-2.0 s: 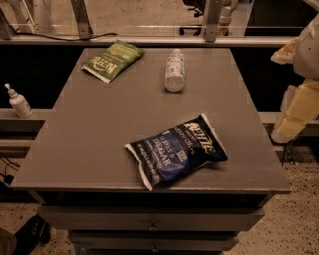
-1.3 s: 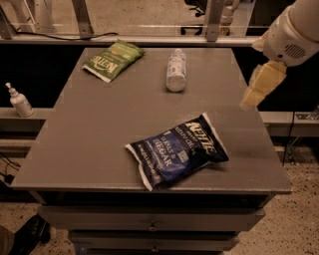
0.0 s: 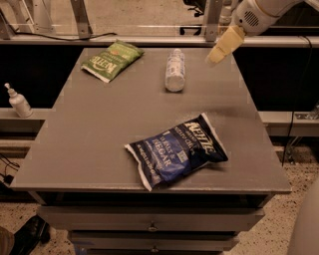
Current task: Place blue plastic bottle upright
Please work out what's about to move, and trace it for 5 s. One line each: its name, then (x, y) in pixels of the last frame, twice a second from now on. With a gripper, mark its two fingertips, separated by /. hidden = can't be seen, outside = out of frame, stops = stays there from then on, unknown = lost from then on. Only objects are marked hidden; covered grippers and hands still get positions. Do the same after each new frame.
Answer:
robot gripper with yellow fingers: (208, 63)/(225, 21) (199, 61)/(227, 32) (187, 58)/(231, 48) (168, 50)/(215, 48) (151, 49)/(200, 48) (138, 53)/(189, 50) (137, 60)/(187, 53) (138, 65)/(188, 56) (147, 71)/(184, 61) (157, 75)/(180, 65) (162, 67)/(185, 58)

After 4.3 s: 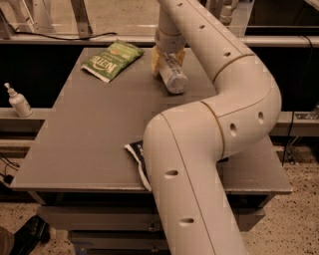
clear plastic water bottle: (171, 72) (176, 68) (182, 59) (187, 45) (190, 34) (181, 36) (179, 36) (180, 35) (177, 34) (175, 33) (174, 33)
robot gripper with yellow fingers: (155, 75)/(179, 65) (160, 72)/(183, 62) (165, 59)/(188, 50) (169, 42)/(192, 34) (172, 27)/(195, 21) (162, 28)/(180, 18) (160, 28)/(176, 17) (161, 28)/(177, 17) (159, 27)/(175, 16) (157, 27)/(173, 16) (156, 28)/(172, 16)

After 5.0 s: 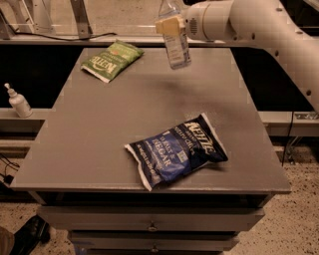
clear plastic water bottle: (174, 33) (176, 38) (177, 41) (177, 43) (178, 44) (179, 47) (180, 50) (182, 54) (184, 56) stops
robot gripper with yellow fingers: (156, 28)/(172, 16) (159, 33)/(174, 21) (161, 37)/(176, 24) (162, 40)/(177, 26) (163, 43)/(178, 28) (165, 45)/(180, 31) (167, 48)/(182, 34) (170, 52)/(185, 38) (172, 55)/(186, 40) (174, 57)/(188, 41) (173, 63)/(189, 41)

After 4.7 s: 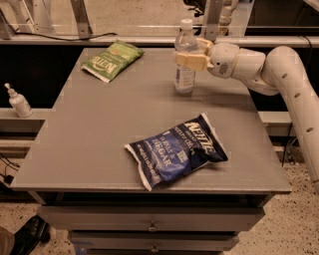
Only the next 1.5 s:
robot gripper with yellow fingers: (174, 57)/(189, 41) (173, 66)/(190, 41) (175, 71)/(192, 40) (178, 73)/(194, 38)

